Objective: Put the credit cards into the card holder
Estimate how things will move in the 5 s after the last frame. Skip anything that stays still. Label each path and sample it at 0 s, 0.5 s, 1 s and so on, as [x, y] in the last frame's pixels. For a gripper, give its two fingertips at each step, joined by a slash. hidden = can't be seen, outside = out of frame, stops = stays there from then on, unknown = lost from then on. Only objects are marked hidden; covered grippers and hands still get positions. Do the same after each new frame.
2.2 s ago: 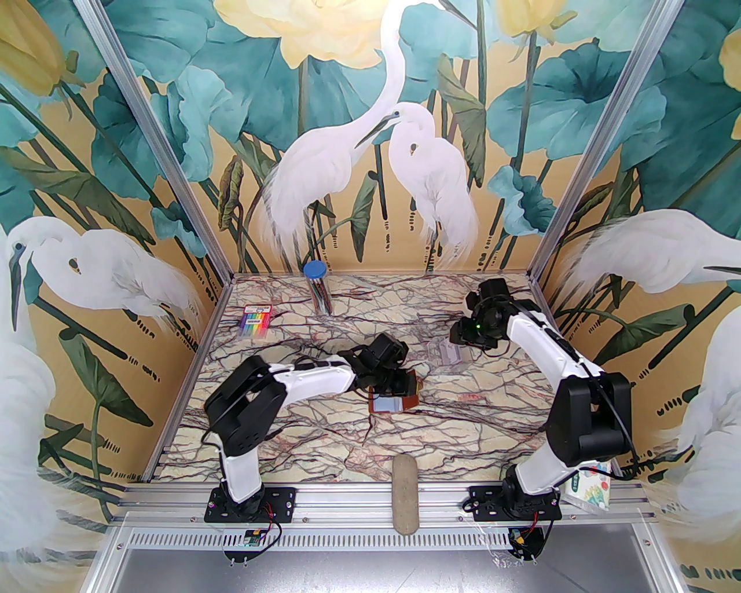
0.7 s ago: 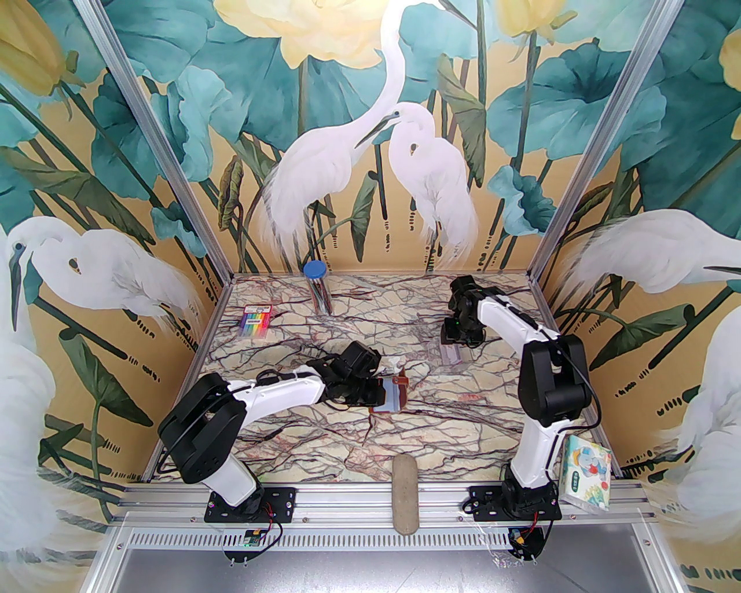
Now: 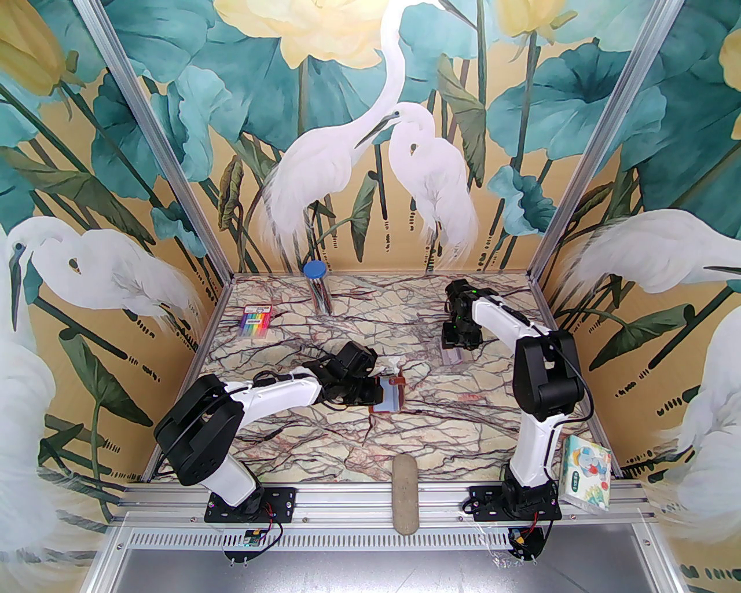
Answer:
pale pink credit card: [450, 352] [455, 352] [457, 352] [459, 352] [459, 350] [455, 346] [441, 351] [426, 355] [412, 359] [403, 371] [393, 382]
left gripper: [382, 400]/[382, 393] [382, 400]/[382, 393] [383, 400]/[383, 393] [383, 400]/[383, 393] [383, 400]/[383, 393] [386, 401]/[386, 394] [379, 398]/[379, 392] [372, 396]/[372, 390] [366, 394]/[366, 388] [360, 393]/[360, 387] [353, 393]/[353, 387]
right gripper: [443, 347]/[454, 349] [449, 346]/[456, 346] [452, 346]/[457, 346] [454, 345]/[459, 345] [454, 343]/[459, 343] [452, 337]/[456, 337] [440, 342]/[443, 341] [429, 348]/[431, 346] [418, 353]/[418, 350] [403, 364]/[404, 362] [387, 375]/[391, 374]

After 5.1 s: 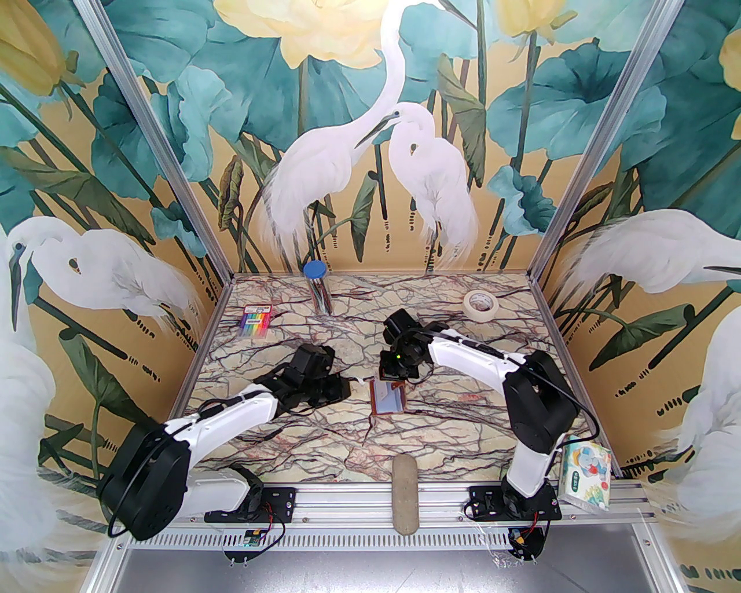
pale pink credit card: [391, 385] [399, 387] [405, 390] [406, 391] [406, 391] [406, 392] [405, 392] [404, 393] stops
left gripper: [352, 393]/[352, 387] [368, 395]/[368, 389] [376, 396]/[376, 390] stops
right gripper: [384, 378]/[388, 376] [397, 380]/[399, 378] [407, 384]/[408, 381] [411, 386]/[412, 383] [413, 387]/[413, 384] [414, 388]/[414, 385] [413, 389]/[413, 385] [412, 389]/[412, 386] stops

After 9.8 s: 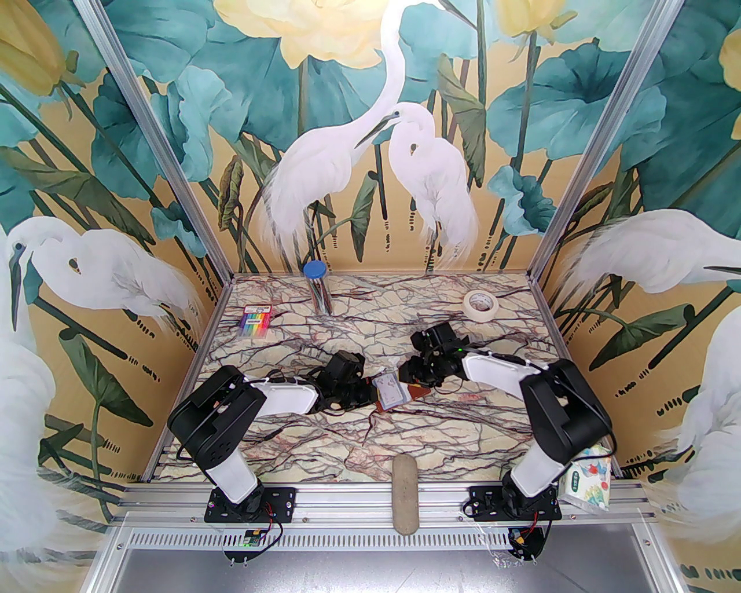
pale pink credit card: [389, 390] [382, 395] [377, 397] [376, 396] [375, 395] [373, 395] [372, 394] [373, 393] [375, 390] [378, 387] [383, 386]
left gripper: [377, 398]/[376, 393] [370, 403]/[369, 397] [365, 405]/[364, 400] [363, 404]/[362, 399] [362, 403]/[361, 398] [358, 402]/[357, 396] [361, 397]/[360, 391] [368, 393]/[367, 387] [372, 389]/[371, 383] [378, 382]/[377, 376] [387, 379]/[386, 373]
right gripper: [398, 378]/[398, 373] [394, 376]/[394, 372] [389, 388]/[389, 383] [387, 390]/[387, 386] [385, 393]/[384, 388] [384, 394]/[383, 389] [383, 394]/[382, 389] [383, 394]/[382, 389] [384, 392]/[383, 387] [387, 387]/[386, 382] [398, 379]/[398, 374]

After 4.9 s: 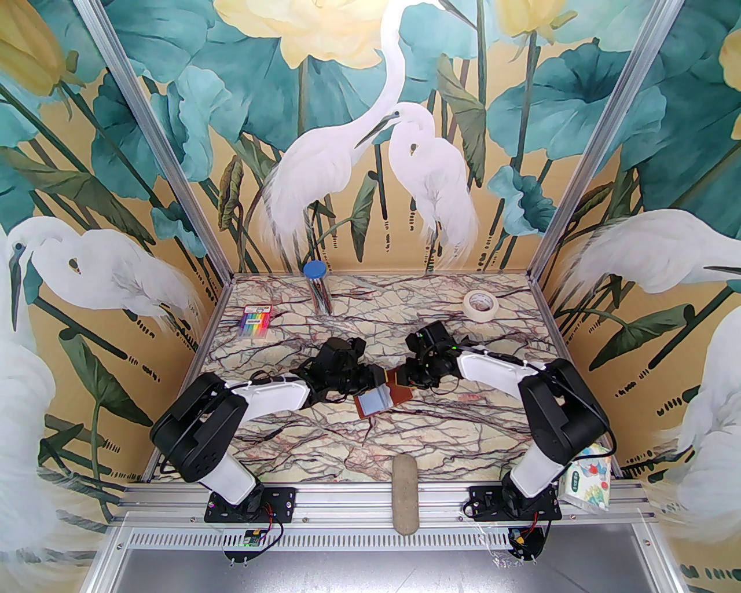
left gripper: [386, 379]/[384, 373] [392, 381]/[391, 375] [386, 382]/[385, 376] [368, 397]/[367, 391] [365, 402]/[363, 396] [363, 400]/[362, 394] [360, 393]/[359, 387] [355, 394]/[354, 388] [352, 398]/[350, 392] stops
right gripper: [396, 380]/[396, 375] [407, 375]/[407, 370] [407, 377]/[407, 372] [385, 386]/[385, 381] [385, 391]/[383, 387] [386, 391]/[385, 386] [405, 364]/[406, 363] [445, 339]/[450, 342] [455, 344]/[466, 344] stops

